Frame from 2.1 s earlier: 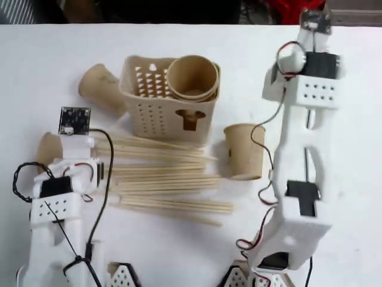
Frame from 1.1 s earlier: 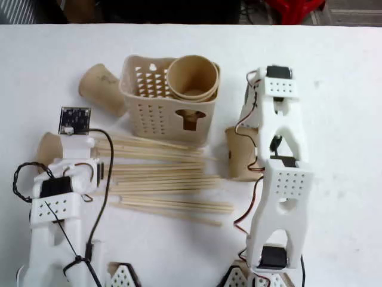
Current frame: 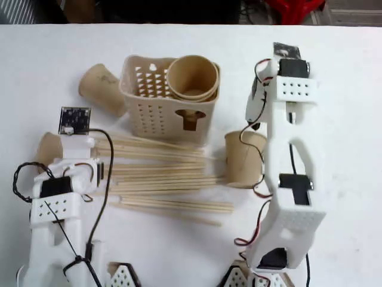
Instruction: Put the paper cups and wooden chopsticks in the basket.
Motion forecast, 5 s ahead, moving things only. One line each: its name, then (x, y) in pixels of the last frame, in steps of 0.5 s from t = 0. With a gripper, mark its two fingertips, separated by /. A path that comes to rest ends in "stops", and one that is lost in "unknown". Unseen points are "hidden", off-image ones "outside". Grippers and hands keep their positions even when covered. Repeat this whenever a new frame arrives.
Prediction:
brown paper cup: (244, 159) (244, 163) (251, 153) (251, 141) (251, 129) (251, 117) (216, 90) (199, 79) (195, 78) stops
right gripper: (275, 132)/(254, 127) (266, 142)/(249, 138) (275, 143)/(267, 140) (273, 136)/(266, 134) (271, 128)/(265, 127) (269, 121)/(264, 121) (243, 94)/(237, 96) (228, 82)/(221, 84) (221, 80)/(214, 81) (213, 78)/(207, 79) (220, 85)/(211, 88)

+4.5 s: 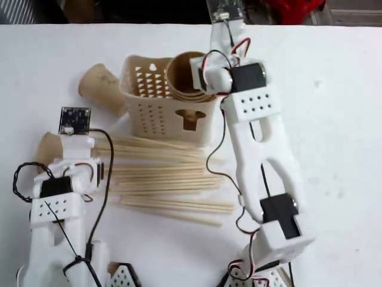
brown paper cup: (66, 157) (66, 157) (66, 157) (66, 157) (66, 157) (71, 161) (85, 168) (98, 170) (88, 159) (73, 102) (134, 50)
left gripper: (78, 173)/(87, 173) (77, 172)/(86, 172) (62, 164)/(74, 162) (29, 154)/(50, 149) (20, 155)/(47, 147) (35, 158)/(64, 150) (62, 163)/(93, 163) (95, 165)/(123, 174) (100, 159)/(111, 165) (92, 114)/(99, 117) (150, 65)/(156, 68)
right gripper: (213, 78)/(207, 79) (220, 85)/(211, 88) (232, 117)/(222, 121) (247, 173)/(237, 178) (251, 199)/(243, 202) (254, 207)/(246, 210) (254, 210)/(247, 214) (254, 210)/(247, 214) (254, 210)/(247, 214) (253, 208)/(246, 212) (247, 199)/(241, 203)

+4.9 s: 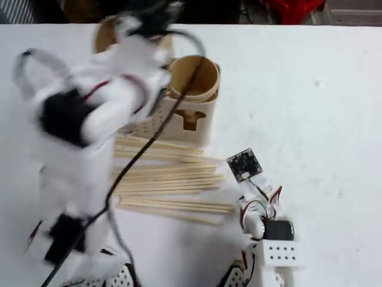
brown paper cup: (130, 48) (150, 56) (169, 65) (185, 72) (192, 75) stops
brown paper cup: hidden hidden hidden (104, 90) (104, 90) (104, 90) (104, 90) (104, 90) (104, 90) (104, 90) (104, 101)
left gripper: (146, 63)/(153, 67) (164, 71)/(170, 75) (181, 79)/(187, 82) (192, 82)/(198, 86) (192, 79)/(199, 84) (192, 75)/(198, 80) (191, 72)/(198, 76) (178, 65)/(184, 68) (69, 58)/(77, 57) (55, 55)/(78, 45) (61, 73)/(83, 63)

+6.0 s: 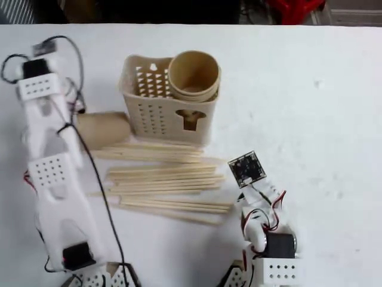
brown paper cup: (103, 130) (101, 127) (99, 125) (101, 125) (94, 124) (64, 116) (29, 109) (23, 132) (18, 155) (14, 169) (10, 175)
left gripper: (69, 117)/(82, 114) (60, 111)/(84, 105) (54, 108)/(87, 101) (68, 114)/(98, 109) (76, 108)/(94, 105) (57, 96)/(64, 94) (33, 91)/(39, 89) (32, 122)/(39, 123) (32, 154)/(38, 156) (31, 170)/(37, 172) (29, 175)/(35, 177)

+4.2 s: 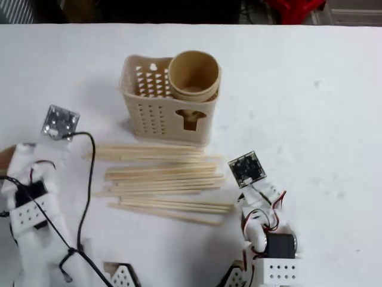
brown paper cup: (16, 164) (13, 172) (7, 176) (2, 177) hidden hidden hidden (74, 86) (172, 56) (186, 62) (192, 70)
left gripper: (32, 167)/(38, 169) (31, 173)/(37, 174) (26, 177)/(32, 178) (21, 180)/(27, 181) (15, 184)/(21, 185) (15, 186)/(21, 187) (23, 164)/(29, 165) (94, 101)/(100, 104) (188, 73)/(195, 77) (198, 79)/(205, 85) (198, 73)/(215, 81)

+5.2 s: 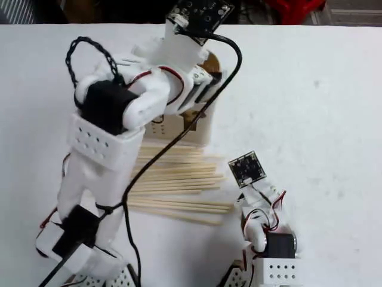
left gripper: (195, 68)/(218, 77) (173, 64)/(197, 71) (151, 60)/(176, 64) (121, 88)/(143, 90) (86, 137)/(103, 138) (59, 177)/(71, 177) stops
right gripper: (244, 196)/(238, 199) (244, 196)/(238, 199) (244, 196)/(238, 199) (244, 195)/(238, 199) (243, 193)/(237, 198) (235, 191)/(229, 198) (197, 188)/(194, 201) (174, 185)/(172, 201) (176, 179)/(174, 193) (179, 172)/(176, 182) (178, 170)/(174, 178)

